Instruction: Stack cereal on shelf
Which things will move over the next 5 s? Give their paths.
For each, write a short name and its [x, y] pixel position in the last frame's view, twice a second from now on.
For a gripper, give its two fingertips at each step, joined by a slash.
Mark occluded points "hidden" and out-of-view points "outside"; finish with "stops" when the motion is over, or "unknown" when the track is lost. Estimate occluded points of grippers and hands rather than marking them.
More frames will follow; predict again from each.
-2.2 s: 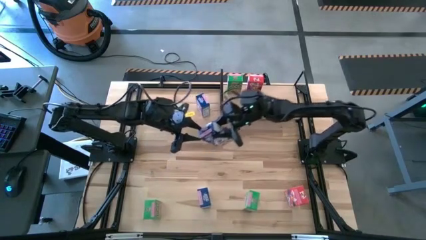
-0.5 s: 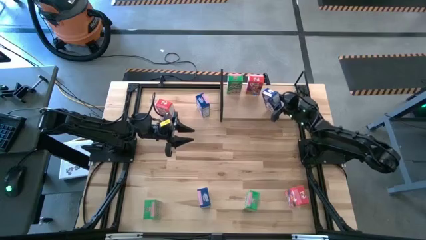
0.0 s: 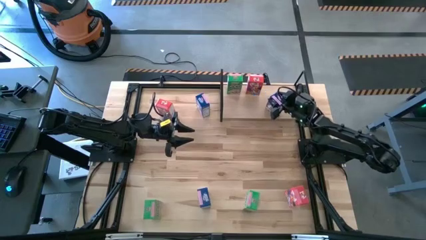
blue cereal box: [276, 103] [276, 103] [275, 105] [276, 104] [276, 103] [275, 102] [274, 101] [275, 99] [274, 97] [276, 95] [278, 92]
robot's left gripper: [195, 132]/[194, 139] [200, 127]/[201, 134] [207, 125]/[209, 128] [197, 117]/[197, 117] stops
robot's right gripper: [269, 98]/[277, 92] [268, 94]/[276, 87] [275, 97]/[277, 95] [279, 115]/[279, 115] [280, 111]/[280, 111] [280, 111]/[280, 111] [270, 114]/[270, 114] [273, 107]/[273, 107] [268, 107]/[268, 107] [270, 101]/[270, 101] [273, 104]/[273, 104]

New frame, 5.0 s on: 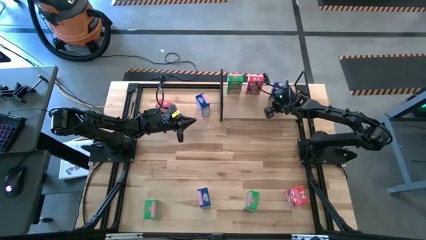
blue cereal box: [203, 105] [203, 105] [203, 105] [203, 105] [203, 105] [203, 105] [203, 105] [203, 105] [204, 107] [207, 116] [213, 129]
robot's left gripper: [196, 120]/[196, 120] [196, 120]/[196, 120] [196, 120]/[196, 120] [196, 121]/[196, 121] [196, 121]/[196, 121] [196, 121]/[196, 121] [193, 122]/[193, 122] [196, 101]/[196, 101] [197, 86]/[197, 86] [204, 105]/[204, 105] [207, 126]/[207, 126]
robot's right gripper: [273, 104]/[273, 104] [277, 103]/[277, 103] [275, 101]/[275, 101] [276, 98]/[276, 98] [272, 99]/[272, 99] [271, 95]/[271, 95] [257, 100]/[257, 100] [248, 105]/[248, 105] [248, 105]/[248, 105] [248, 107]/[248, 107] [240, 122]/[241, 118]

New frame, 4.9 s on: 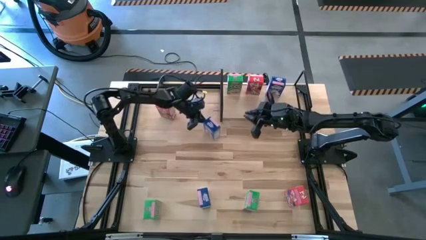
blue cereal box: [212, 128] [218, 134] [220, 137] [221, 137] [221, 137] [223, 137] [222, 138] [222, 137] [246, 122] [270, 106] [274, 101]
robot's left gripper: [206, 123]/[206, 123] [211, 134]/[211, 134] [213, 133]/[213, 133] [213, 133]/[213, 133] [213, 132]/[213, 132] [213, 131]/[213, 131] [212, 130]/[212, 130] [197, 128]/[197, 128] [190, 130]/[190, 130] stops
robot's right gripper: [243, 116]/[244, 114] [226, 137]/[231, 126] [223, 139]/[227, 126] [218, 139]/[221, 129] [217, 137]/[219, 129] [221, 139]/[225, 129] [220, 142]/[223, 132] [219, 139]/[220, 133] [246, 121]/[246, 114] [271, 106]/[271, 100] [273, 102]/[274, 95]

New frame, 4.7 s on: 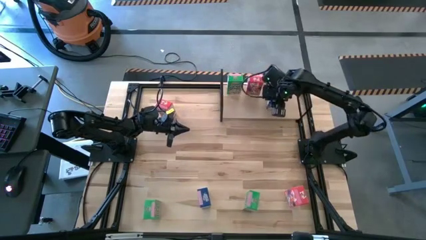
robot's left gripper: [190, 130]/[190, 130] [190, 130]/[190, 130] [190, 130]/[190, 130] [189, 130]/[189, 130] [189, 130]/[189, 130] [189, 130]/[189, 130] [189, 131]/[189, 131] [195, 127]/[195, 127] [175, 110]/[175, 110] [161, 109]/[161, 109] [156, 105]/[161, 109]
robot's right gripper: [274, 105]/[274, 98] [273, 101]/[274, 94] [275, 99]/[277, 89] [276, 94]/[279, 85] [266, 107]/[267, 107] [268, 103]/[268, 103] [267, 104]/[267, 104] [246, 115]/[246, 115] [242, 118]/[242, 118] stops

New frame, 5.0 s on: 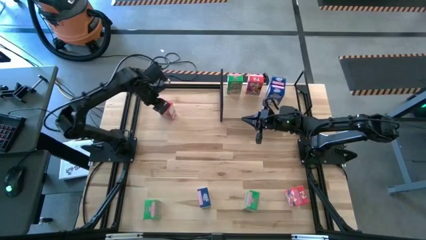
red cereal box: [166, 109] [166, 109] [166, 109] [167, 109] [166, 111] [180, 122] [191, 130] [192, 132] [194, 134] [208, 128] [223, 122]
robot's left gripper: [156, 105]/[161, 109] [155, 99]/[157, 109] [162, 99]/[161, 109] [165, 99]/[164, 109] [165, 106]/[165, 113] [177, 117]/[176, 123] [186, 124]/[185, 130] [189, 128]/[188, 134] [190, 128]/[190, 134] [192, 129]/[191, 135] [190, 120]/[189, 128]
robot's right gripper: [242, 119]/[242, 119] [242, 119]/[242, 119] [242, 120]/[242, 120] [242, 120]/[242, 120] [241, 122]/[242, 120] [229, 129]/[230, 119] [202, 130]/[204, 120] [195, 136]/[196, 126] [194, 137]/[195, 127] [194, 136]/[194, 129] [201, 133]/[201, 126]

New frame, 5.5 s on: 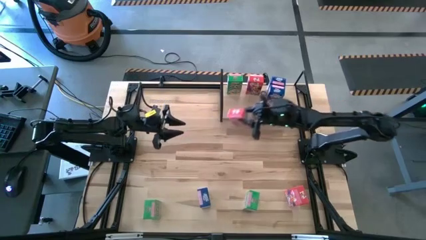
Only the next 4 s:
red cereal box: [238, 116] [250, 103] [254, 102] [256, 103] [257, 104] [256, 102] [255, 99] [254, 98] [254, 96]
robot's left gripper: [186, 125]/[184, 132] [186, 124]/[185, 132] [186, 124]/[185, 132] [186, 124]/[185, 132] [186, 123]/[186, 129] [195, 126]/[195, 126] [196, 125]/[196, 125] [196, 127]/[196, 127] [196, 130]/[196, 130]
robot's right gripper: [239, 119]/[241, 111] [253, 100]/[256, 94] [250, 99]/[254, 93] [253, 95]/[259, 87] [262, 109]/[264, 106] [262, 112]/[262, 112] [262, 104]/[262, 104] [253, 111]/[253, 111] [252, 104]/[252, 104]

